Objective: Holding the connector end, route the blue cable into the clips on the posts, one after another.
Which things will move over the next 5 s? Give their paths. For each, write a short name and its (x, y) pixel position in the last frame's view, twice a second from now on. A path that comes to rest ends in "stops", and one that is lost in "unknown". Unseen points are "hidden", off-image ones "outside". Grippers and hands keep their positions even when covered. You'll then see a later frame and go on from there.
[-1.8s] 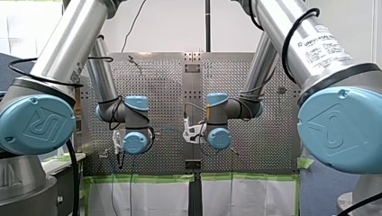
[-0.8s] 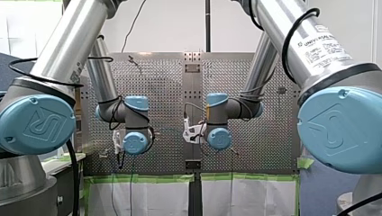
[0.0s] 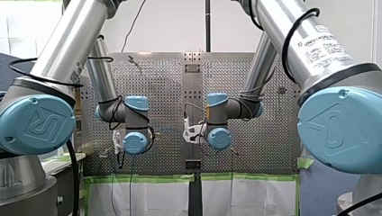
blue cable: (138, 156) (138, 156) (138, 156) (138, 156) (138, 156) (138, 158) (138, 160) (138, 161) (137, 162) (136, 158) (133, 150)
robot's left gripper: (150, 132) (150, 132) (150, 132) (150, 132) (150, 132) (150, 136) (150, 138) (150, 138) (150, 138) (150, 135) (145, 121)
robot's right gripper: (204, 128) (204, 128) (204, 128) (204, 128) (204, 128) (204, 128) (204, 128) (207, 140) (209, 153) (206, 139) (199, 111)

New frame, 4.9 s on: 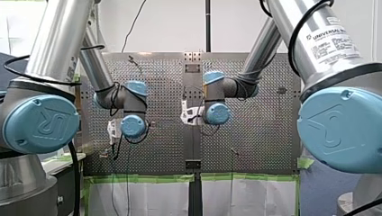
blue cable: (134, 152) (130, 141) (126, 137) (122, 132) (115, 130) (113, 126) (115, 125) (112, 125) (107, 124) stops
robot's left gripper: (144, 125) (143, 104) (138, 82) (132, 70) (128, 67) (126, 68) (126, 58) (123, 59) (117, 59) (122, 60) (121, 59)
robot's right gripper: (199, 116) (195, 95) (194, 89) (185, 88) (176, 76) (171, 63) (166, 55) (165, 54) (166, 60) (164, 63) (165, 64)

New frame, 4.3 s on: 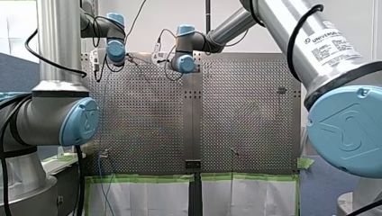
blue cable: (104, 124) (105, 124) (105, 124) (106, 124) (105, 124) (105, 124) (107, 124) (109, 124) (109, 124) (110, 125) (120, 126)
robot's left gripper: (120, 60) (122, 58) (122, 60) (120, 57) (122, 63) (123, 62) (123, 64) (123, 64) (119, 66) (117, 70) (122, 71)
robot's right gripper: (166, 62) (164, 63) (166, 63) (166, 63) (172, 65) (176, 64) (178, 66) (178, 68) stops

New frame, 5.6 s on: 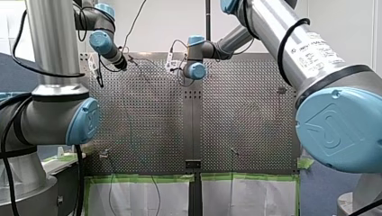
blue cable: (130, 126) (125, 125) (122, 124) (126, 124) (129, 123) (124, 123) stops
robot's left gripper: (124, 64) (125, 61) (125, 63) (127, 53) (127, 53) (127, 53) (129, 54) (138, 51) (146, 57) stops

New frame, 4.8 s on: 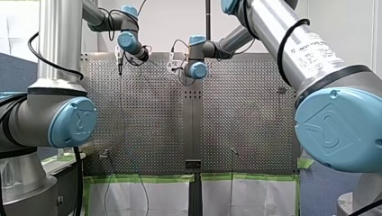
blue cable: (125, 123) (127, 123) (127, 123) (124, 123) (121, 123) (125, 123) (126, 123) (121, 122) (116, 121) stops
robot's left gripper: (147, 55) (148, 60) (146, 61) (146, 61) (145, 61) (145, 61) (146, 60) (150, 63) (156, 76) (162, 82) (167, 96)
robot's right gripper: (178, 69) (179, 69) (178, 69) (178, 69) (179, 70) (179, 70) (179, 70) (180, 74) (186, 86) (188, 94) (195, 105)

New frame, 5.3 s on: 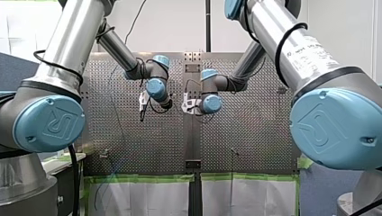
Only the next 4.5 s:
blue cable: (119, 118) (119, 116) (120, 112) (118, 107) (116, 105) (117, 105) (118, 105) (120, 105) stops
robot's left gripper: (170, 104) (181, 116) (190, 129) (195, 143) (200, 153) (209, 154) (218, 154) (219, 157) (221, 165) (225, 158)
robot's right gripper: (197, 110) (204, 125) (210, 139) (219, 146) (226, 153) (236, 162) (246, 161) (254, 159) (259, 160) (263, 162)

